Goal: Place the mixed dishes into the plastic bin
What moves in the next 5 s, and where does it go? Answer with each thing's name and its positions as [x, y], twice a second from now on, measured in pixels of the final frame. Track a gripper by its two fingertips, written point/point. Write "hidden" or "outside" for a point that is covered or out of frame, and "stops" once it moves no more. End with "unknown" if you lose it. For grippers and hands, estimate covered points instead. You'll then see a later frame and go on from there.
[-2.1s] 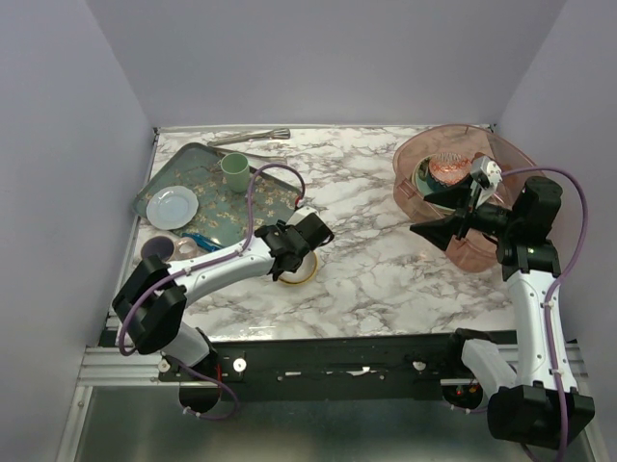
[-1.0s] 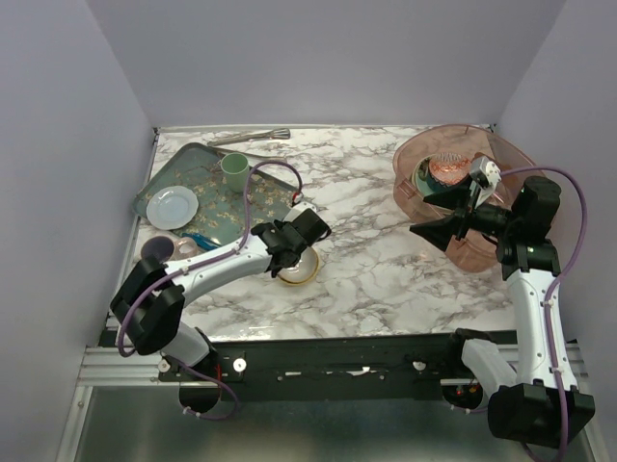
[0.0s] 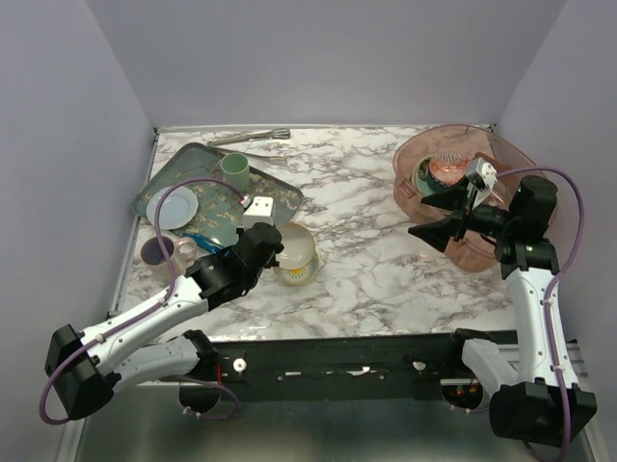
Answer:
cream bowl: [293, 246] [313, 244] [347, 237] [371, 232] [380, 226] [383, 224] [391, 224] [409, 214] [430, 186] [447, 160] [451, 153]
robot's left gripper: [270, 243]/[270, 243] [290, 241]/[290, 241] [324, 235]/[324, 235] [347, 231]/[347, 231] [354, 226]/[354, 226] [352, 226]/[364, 225] [328, 228]/[363, 234] [291, 224]/[324, 234] [246, 234]/[281, 247] [232, 240]/[267, 252] [230, 240]/[265, 253]
robot's right gripper: [409, 228]/[421, 201] [400, 234]/[409, 206] [388, 233]/[400, 208] [380, 229]/[396, 208] [385, 218]/[393, 211] [392, 213]/[392, 213] [390, 217]/[390, 217] [420, 204]/[420, 204] [443, 180]/[443, 180] [468, 154]/[468, 154] [468, 158]/[468, 158]

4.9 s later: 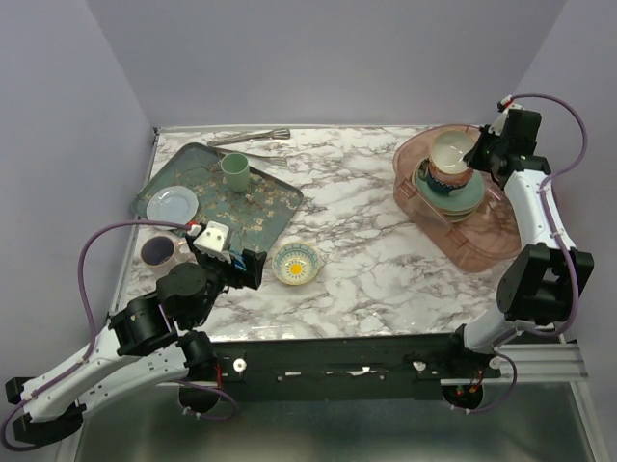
cream bowl: [451, 153] [450, 154] [449, 158] [450, 164] stops
robot's left gripper: [230, 240]/[265, 253] [230, 240]/[265, 252] [230, 240]/[265, 252] [229, 240]/[264, 252] [229, 240]/[264, 252] [228, 240]/[263, 251] [227, 239]/[262, 251] [230, 239]/[265, 251] [238, 238]/[271, 250] [256, 243]/[286, 253] [268, 262]/[295, 263]
robot's right gripper: [468, 158]/[468, 158] [466, 160]/[467, 160] [465, 162]/[468, 163] [463, 162]/[470, 164] [465, 153]/[480, 157] [465, 160]/[478, 162] [467, 171]/[474, 173] [466, 171]/[480, 175] [449, 168]/[467, 168] [430, 184]/[441, 178] [423, 197]/[430, 188]

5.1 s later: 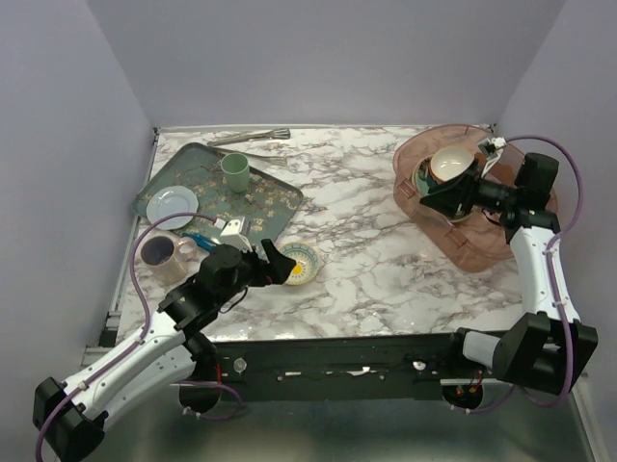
patterned bowl with yellow centre: [296, 264] [296, 264] [296, 264] [296, 264] [297, 262] [305, 256] [334, 242] [358, 230] [365, 228] [376, 222] [400, 206]
robot's left gripper: [268, 261]/[294, 261] [264, 265]/[291, 258] [263, 268]/[290, 260] [272, 273]/[284, 270] [280, 266]/[280, 266] [285, 256]/[285, 256] [317, 237]/[317, 237] [341, 227]/[341, 227] [343, 230]/[343, 230] [315, 230]/[348, 230] [272, 221]/[304, 227]
robot's right gripper: [421, 199]/[428, 190] [413, 204]/[419, 194] [412, 205]/[418, 195] [411, 205]/[417, 195] [410, 206]/[416, 195] [391, 221]/[395, 208] [372, 234]/[377, 220] [368, 232]/[378, 221] [375, 222]/[375, 222] [381, 217]/[381, 217] [411, 199]/[411, 199]

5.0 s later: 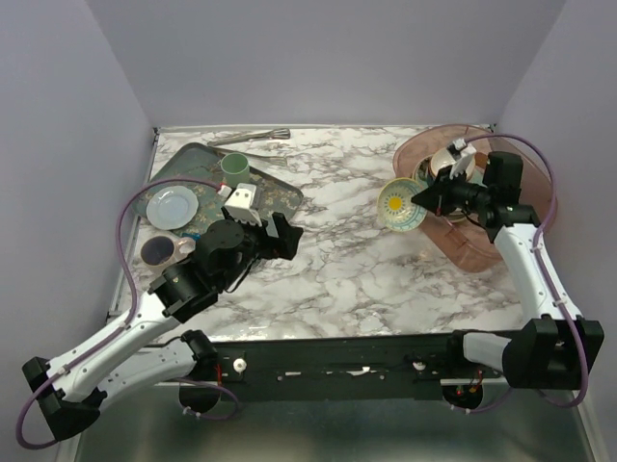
patterned bowl with yellow centre: [402, 205] [426, 170] [452, 159] stops
robot's left gripper: [268, 222]/[301, 229] [242, 235]/[276, 245] [234, 233]/[268, 243] [232, 233]/[267, 242] [230, 233]/[266, 241] [230, 232]/[265, 241] [229, 232]/[265, 240] [228, 232]/[263, 239] [227, 231]/[262, 238] [224, 230]/[260, 235] [203, 226]/[239, 223]
robot's right gripper: [414, 197]/[414, 197] [444, 167]/[444, 167] [470, 160]/[470, 160] [474, 158]/[474, 158] [471, 158]/[473, 159] [469, 159]/[474, 160] [469, 155]/[477, 157] [474, 151]/[480, 152] [475, 159]/[478, 160] [474, 161]/[476, 161] [446, 166]/[449, 165]

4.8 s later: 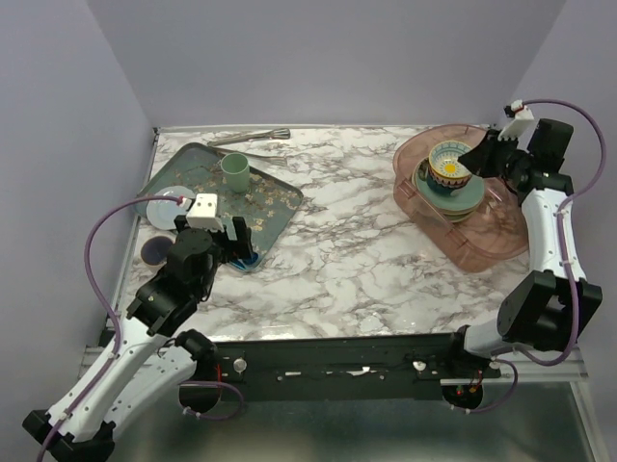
pink mug with dark interior: [166, 257] [166, 257] [166, 257] hidden [166, 257] [168, 257] [172, 260] [178, 258] [217, 253] [279, 248] [340, 244]
robot's left gripper: [213, 227]/[249, 228] [189, 230]/[221, 219] [187, 235]/[217, 220] [176, 254]/[199, 228] [157, 277]/[167, 247] [156, 275]/[158, 262] [162, 272]/[162, 271] [162, 277]/[162, 275] [190, 246]/[191, 244] [254, 236]/[255, 235] [320, 239]/[322, 238]
robot's right gripper: [459, 159]/[462, 159] [435, 175]/[438, 174] [424, 178]/[428, 176] [423, 179]/[426, 177] [422, 180]/[425, 178] [422, 180]/[425, 178] [422, 181]/[425, 178] [422, 181]/[425, 178] [422, 183]/[426, 179] [421, 192]/[428, 182] [415, 209]/[428, 190]

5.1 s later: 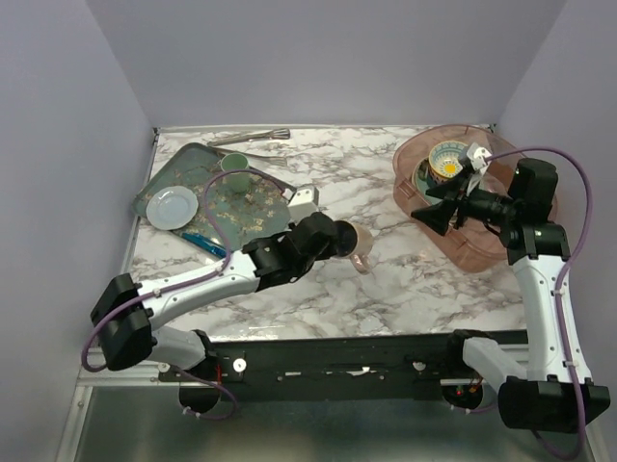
pink mug with dark interior: [353, 243] [383, 241] [390, 237] [399, 230] [430, 212] [471, 190] [491, 191] [497, 200] [492, 210] [486, 219] [483, 222]
robot's left gripper: [330, 237]/[332, 237] [361, 235]/[363, 235] [363, 229]/[366, 229] [349, 223]/[378, 222] [332, 209]/[365, 223] [274, 227]/[305, 247] [258, 234]/[290, 252] stops
robot's right gripper: [412, 212]/[425, 192] [382, 227]/[398, 206] [388, 217]/[389, 215] [399, 215]/[399, 215] [445, 199]/[445, 199] [495, 180]/[495, 180] [523, 185]/[523, 185] [518, 198]/[518, 198] [514, 207]/[514, 207] [505, 216]/[507, 216] [497, 219]/[501, 220]

